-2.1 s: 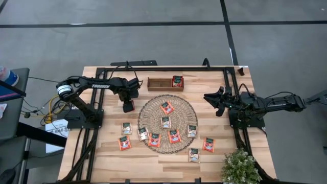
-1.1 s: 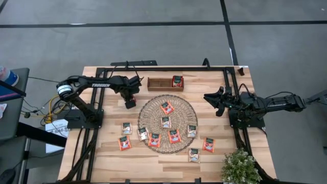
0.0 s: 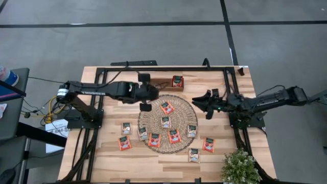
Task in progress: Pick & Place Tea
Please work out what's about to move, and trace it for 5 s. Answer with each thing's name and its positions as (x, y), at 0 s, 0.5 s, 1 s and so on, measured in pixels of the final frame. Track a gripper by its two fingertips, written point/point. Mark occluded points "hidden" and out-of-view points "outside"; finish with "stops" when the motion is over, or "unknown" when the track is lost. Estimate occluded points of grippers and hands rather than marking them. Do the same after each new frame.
red tea packet: (154, 96) (159, 96) (160, 96) (160, 97) (161, 98) (162, 99) (162, 98) (162, 98) (162, 98) (165, 90) (167, 87)
robot's left gripper: (153, 89)/(153, 90) (156, 91)/(156, 91) (156, 91)/(156, 92) (157, 92)/(157, 93) (157, 92)/(157, 93) (159, 93)/(159, 93) (159, 93)/(159, 93) (159, 93)/(159, 93) (159, 91)/(159, 94) (148, 84)/(150, 92) (135, 88)/(139, 95)
robot's right gripper: (192, 102)/(192, 99) (174, 97)/(175, 93) (161, 94)/(162, 90) (160, 92)/(161, 88) (160, 95)/(161, 90) (160, 95)/(161, 91) (161, 93)/(161, 93) (161, 93)/(161, 93) (161, 93)/(161, 93) (165, 86)/(165, 86) (166, 84)/(166, 84)

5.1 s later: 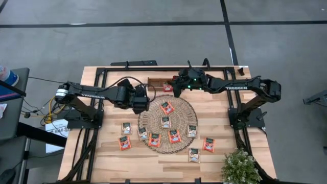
red tea packet: (168, 87) (175, 82) stops
robot's left gripper: (133, 90)/(137, 96) (129, 102)/(133, 108) (133, 100)/(137, 106) (133, 100)/(137, 106) (134, 100)/(137, 106) (135, 100)/(139, 106) stops
robot's right gripper: (168, 82)/(168, 82) (176, 77)/(176, 77) (178, 76)/(178, 76) (174, 76)/(174, 76) (175, 76)/(175, 76) (174, 80)/(174, 80) (175, 80)/(175, 80) (175, 77)/(175, 77) (174, 78)/(176, 77) (178, 76)/(180, 74) (175, 82)/(176, 82)

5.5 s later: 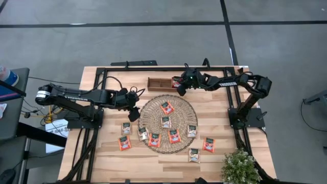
robot's right gripper: (179, 82)/(179, 82) (177, 83)/(177, 83) (177, 81)/(177, 81) (179, 78)/(179, 78) (199, 92)/(199, 92) (206, 105)/(206, 105) (210, 124)/(210, 124) (213, 134)/(214, 131) (213, 139)/(214, 132) (209, 141)/(211, 133) (210, 140)/(211, 133)

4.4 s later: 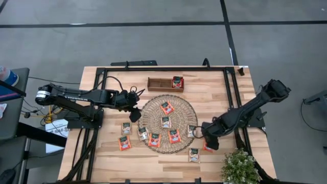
orange tea packet: (208, 145) (209, 145) (209, 145) (209, 144) hidden hidden hidden (207, 135) (207, 135) hidden hidden
robot's right gripper: (209, 141)/(211, 134) (210, 140)/(211, 133) (209, 135)/(210, 128) (211, 140)/(212, 133) (208, 138)/(210, 131) (210, 134)/(212, 127) (210, 128)/(213, 123) (210, 130)/(212, 123) (209, 132)/(211, 125) (209, 131)/(210, 128) (209, 132)/(211, 128)

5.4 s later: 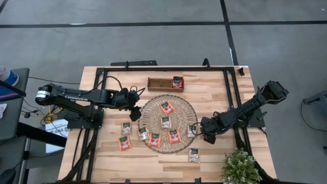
robot's left gripper: (138, 102)/(142, 108) (140, 101)/(143, 107) (140, 101)/(143, 107) (140, 101)/(143, 107) (141, 101)/(145, 107) (143, 101)/(146, 107) (145, 101)/(148, 107) (154, 99)/(156, 105) (156, 92)/(159, 98) (155, 84)/(158, 88) (152, 82)/(155, 86)
robot's right gripper: (210, 133)/(212, 127) (209, 134)/(211, 128) (209, 130)/(211, 127) (210, 129)/(211, 128) (210, 127)/(210, 127) (212, 123)/(212, 123) (208, 121)/(208, 121) (197, 105)/(197, 105) (182, 90)/(182, 90) (171, 86)/(171, 86) (169, 75)/(169, 75)

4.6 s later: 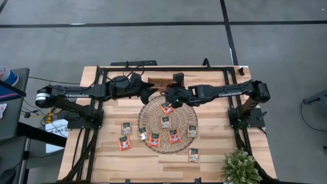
robot's left gripper: (154, 84)/(158, 88) (150, 83)/(154, 87) (135, 85)/(140, 89) (132, 83)/(138, 86) (135, 81)/(140, 84) (135, 81)/(140, 85) (135, 81)/(140, 85) (135, 82)/(140, 85) (136, 82)/(141, 86) (135, 83)/(140, 87) (135, 87)/(140, 91)
robot's right gripper: (169, 85)/(169, 85) (168, 75)/(168, 75) (164, 77)/(164, 77) (166, 77)/(166, 77) (166, 77)/(166, 77) (165, 79)/(165, 79) (165, 79)/(165, 79) (166, 78)/(166, 78) (165, 78)/(166, 76) (172, 77)/(173, 75) (167, 104)/(167, 101)

